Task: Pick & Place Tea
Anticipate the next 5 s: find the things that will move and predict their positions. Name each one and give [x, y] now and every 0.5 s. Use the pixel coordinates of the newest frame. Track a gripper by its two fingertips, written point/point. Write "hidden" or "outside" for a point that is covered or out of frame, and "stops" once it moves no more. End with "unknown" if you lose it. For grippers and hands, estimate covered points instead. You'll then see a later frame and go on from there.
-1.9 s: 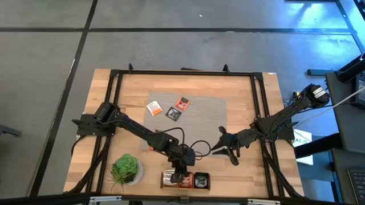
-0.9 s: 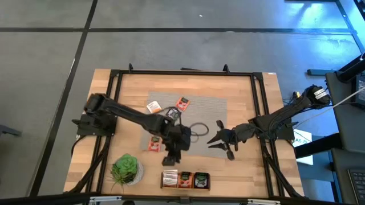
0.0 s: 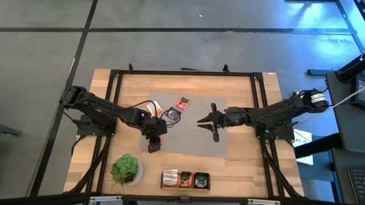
gray placemat: [186, 124] [186, 124] [190, 123] [199, 122] [200, 121] stops
red tea packet: [155, 144] [155, 144] [159, 144] [168, 142] [171, 142] [172, 143] [172, 142] [174, 142] [176, 141] [177, 134] [186, 156]
red tea packet: [159, 136] hidden hidden [172, 134] [174, 134] stops
red tea packet: [182, 104] [182, 104] [187, 103] [195, 102] stops
black tea packet: [173, 114] [173, 114] [177, 113] [186, 112] [187, 112] stops
white and orange tea packet: [155, 108] [155, 108] [158, 107] [167, 106] stops
robot's left gripper: [160, 141]/[161, 145] [153, 146]/[153, 149] [155, 145]/[156, 148] [167, 143]/[167, 147] [169, 144]/[169, 147] [170, 144]/[170, 147] [172, 143]/[172, 147] [174, 141]/[174, 145] [174, 142]/[174, 145] [175, 133]/[176, 137] [180, 132]/[181, 136]
robot's right gripper: [197, 126]/[197, 122] [192, 124]/[192, 121] [192, 125]/[192, 122] [191, 124]/[191, 121] [180, 136]/[180, 133] [177, 138]/[178, 133] [179, 139]/[180, 135] [180, 140]/[181, 137] [181, 138]/[181, 138] [181, 132]/[181, 132] [192, 153]/[192, 153]

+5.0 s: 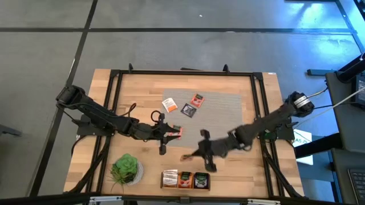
red tea packet: [187, 158] [186, 174] [184, 180] [185, 181] stops
robot's right gripper: [192, 155]/[192, 155] [191, 176]/[191, 176] [189, 181]/[189, 181] [190, 180]/[190, 180] [190, 184]/[190, 183] [190, 181]/[190, 180] [191, 184]/[191, 184] [192, 185]/[192, 185] [192, 186]/[192, 185] [194, 187]/[193, 182] [194, 185]/[193, 180]

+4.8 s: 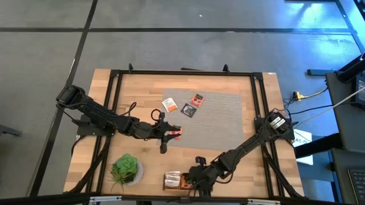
robot's left gripper: [181, 130]/[181, 134] [181, 129]/[181, 133] [181, 130]/[181, 134] [179, 137]/[179, 141] [173, 133]/[174, 136] [173, 133]/[173, 136] [174, 132]/[174, 135] stops
robot's right gripper: [193, 185]/[193, 179] [194, 185]/[193, 180] [198, 180]/[197, 174] [203, 148]/[203, 143] [194, 126]/[195, 122] [186, 126]/[188, 121] [181, 129]/[184, 125] [183, 129]/[184, 127] [183, 125]/[183, 125] stops

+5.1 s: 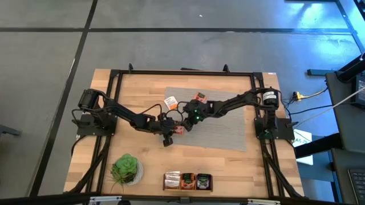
red tea packet: [178, 129] [178, 129] [179, 129] [181, 124] [186, 144] [192, 172] [191, 175] [190, 178] [189, 181] stops
robot's right gripper: [181, 125]/[183, 123] [181, 126]/[183, 124] [183, 125]/[183, 125] [184, 117]/[184, 117] [193, 148]/[193, 148] [196, 171]/[196, 171] [195, 182]/[195, 182] [192, 180]/[192, 180] [192, 182]/[192, 182] [192, 185]/[192, 183] [197, 185]/[195, 176]

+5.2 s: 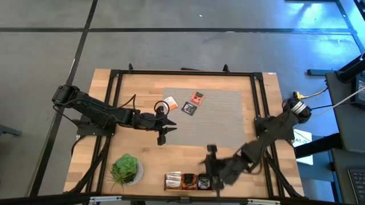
robot's left gripper: [177, 125]/[177, 128] [181, 115]/[182, 118] [184, 104]/[185, 107] [184, 104]/[186, 106] [183, 106]/[185, 108] stops
robot's right gripper: [199, 173]/[198, 164] [196, 135]/[196, 128] [195, 110]/[197, 105] [197, 105]/[200, 101] [195, 109]/[199, 106] [192, 109]/[196, 107] stops

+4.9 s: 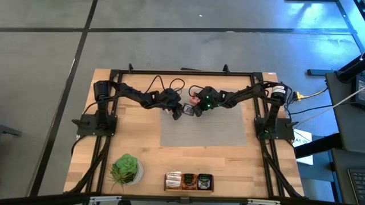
black tea packet: [188, 109] [192, 107] [197, 117] [199, 133] [197, 144] [191, 142] [187, 139] [186, 137] [185, 137] [188, 128] [187, 124]
robot's left gripper: [183, 106]/[184, 109] [184, 105]/[185, 108] [187, 125]/[186, 128] [186, 144]/[185, 147] [188, 135]/[188, 138] [186, 134]/[186, 137] [184, 134]/[184, 137] [184, 135]/[184, 136] [184, 136]/[184, 136] [184, 128]/[184, 128] [182, 124]/[182, 125]
robot's right gripper: [193, 108]/[193, 108] [195, 106]/[195, 106] [202, 115]/[202, 115] [204, 134]/[204, 134] [202, 145]/[202, 144] [194, 140]/[194, 140] [191, 138]/[191, 137] [191, 134]/[191, 134] [193, 135]/[193, 131] [205, 125]/[205, 118] [198, 126]/[198, 119]

